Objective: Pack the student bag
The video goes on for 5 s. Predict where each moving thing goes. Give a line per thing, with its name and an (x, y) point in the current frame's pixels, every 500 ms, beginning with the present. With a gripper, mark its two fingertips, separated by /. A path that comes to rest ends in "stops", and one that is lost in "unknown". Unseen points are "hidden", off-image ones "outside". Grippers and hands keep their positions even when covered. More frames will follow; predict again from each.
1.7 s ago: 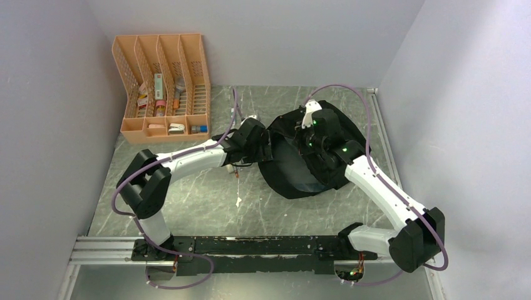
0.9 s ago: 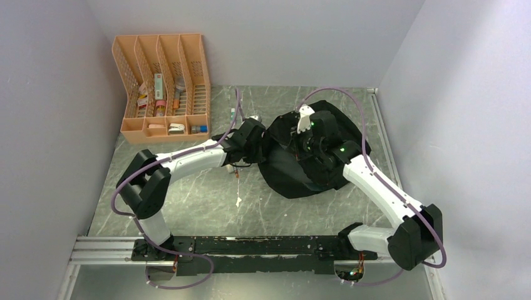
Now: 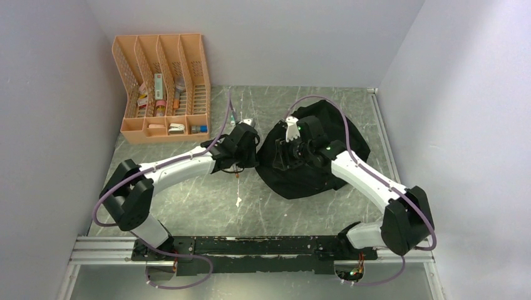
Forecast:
robot's right gripper: (273, 165)/(281, 161) (287, 140)/(298, 139) (283, 123)/(293, 125) (284, 119)/(293, 124) (284, 123)/(292, 128) (288, 116)/(293, 120) (286, 113)/(286, 113) (268, 117)/(268, 117) (257, 125)/(257, 125) (254, 133)/(254, 133) (273, 118)/(273, 119)

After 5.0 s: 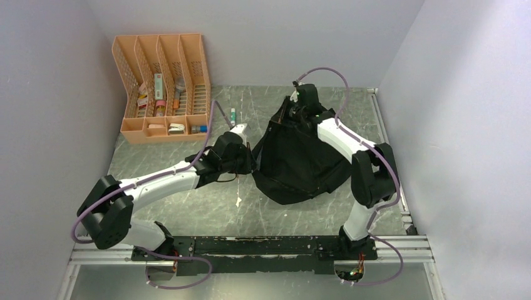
black backpack: (303, 156) (304, 156) (304, 157) (302, 153) (299, 149) stops
robot's left gripper: (258, 166)/(258, 166) (256, 168)/(256, 168) (254, 169)/(254, 169) (243, 145)/(244, 145) (231, 142)/(249, 143) (275, 165)/(291, 172) (288, 178)/(303, 185) (294, 178)/(304, 181) (299, 178)/(299, 178) stops
robot's right gripper: (273, 119)/(273, 119) (283, 112)/(283, 112) (290, 105)/(297, 107) (318, 137)/(329, 144) (318, 171)/(328, 180) (315, 181)/(323, 189) (315, 183)/(321, 190) (315, 183)/(321, 190) (315, 184)/(321, 191) (315, 183)/(321, 190) (311, 179)/(320, 189)

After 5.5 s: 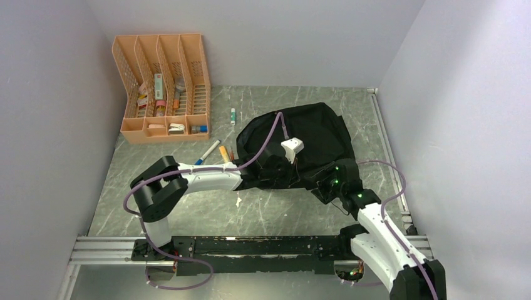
robot's left gripper: (300, 179)/(300, 180) (297, 183)/(297, 183) (283, 172)/(284, 172) (258, 155)/(258, 155) (257, 152)/(257, 152) (257, 152)/(257, 152) (258, 151)/(259, 152) (261, 153)/(261, 153) (258, 152)/(258, 152) (255, 148)/(255, 148) (248, 129)/(248, 129)
robot's right gripper: (306, 177)/(313, 190) (306, 182)/(307, 184) (317, 181)/(318, 182) (323, 180)/(324, 180) (327, 165)/(332, 170) (302, 156)/(314, 159) (263, 168)/(273, 159) (262, 166)/(270, 157) (261, 169)/(266, 163) (267, 168)/(267, 168) (272, 175)/(272, 175)

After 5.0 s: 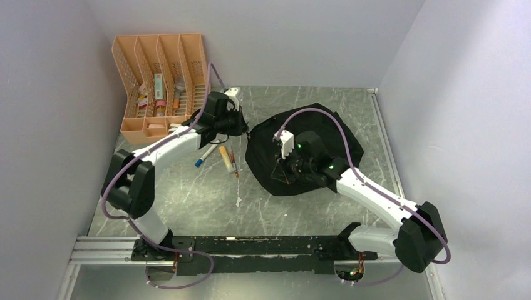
black backpack: (304, 150) (304, 151) (303, 151) (303, 151) (299, 157) (296, 162) (296, 167) stops
robot's left gripper: (248, 128)/(248, 128) (252, 125)/(252, 125) (252, 123)/(252, 124) (252, 124)/(253, 124) (252, 125)/(252, 125) (253, 129)/(253, 129) (256, 137)/(256, 137) (260, 145)/(260, 145) (247, 122)/(256, 124) (234, 148)/(249, 150) (243, 167)/(256, 169)
robot's right gripper: (272, 176)/(272, 175) (269, 172)/(275, 168) (249, 146)/(260, 144) (248, 146)/(257, 145) (242, 154)/(242, 154) (246, 178)/(246, 178) (252, 195)/(252, 194) (256, 199)/(256, 198) (255, 202)/(259, 191) (274, 165)/(287, 163) (281, 168)/(295, 168)

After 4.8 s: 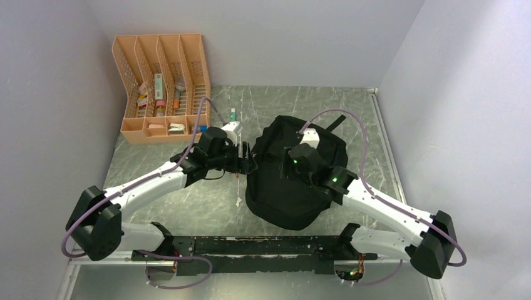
robot's left gripper: (241, 163)/(257, 166) (247, 172)/(253, 174) (246, 144)/(260, 149) (291, 146)/(303, 158) (319, 157)/(328, 171) (316, 160)/(326, 173) (320, 161)/(328, 171) (323, 168)/(324, 168) (312, 158)/(312, 159) (295, 151)/(296, 151) (275, 141)/(275, 141)
robot's right gripper: (281, 165)/(295, 165) (287, 166)/(300, 167) (323, 153)/(335, 160) (342, 167)/(351, 178) (335, 175)/(338, 181) (333, 175)/(333, 175) stops

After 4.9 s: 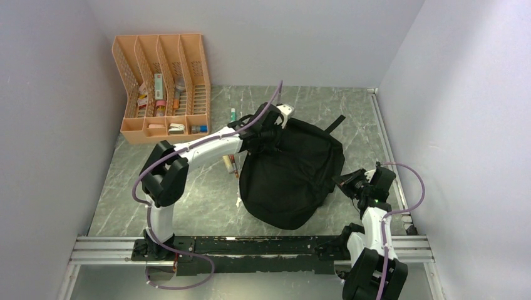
robot's left gripper: (278, 142)/(278, 142) (259, 134)/(259, 134) (250, 130)/(255, 132) (218, 114)/(228, 115) (206, 135)/(222, 133) (209, 149)/(223, 146) stops
robot's right gripper: (334, 178)/(334, 178) (335, 178)/(335, 179) (336, 171)/(339, 175) (352, 149)/(359, 156) (328, 139)/(338, 144) (306, 151)/(316, 153) (284, 156)/(298, 150) (276, 162)/(290, 151) (292, 138)/(309, 131) (284, 157)/(299, 145) (281, 165)/(294, 152)

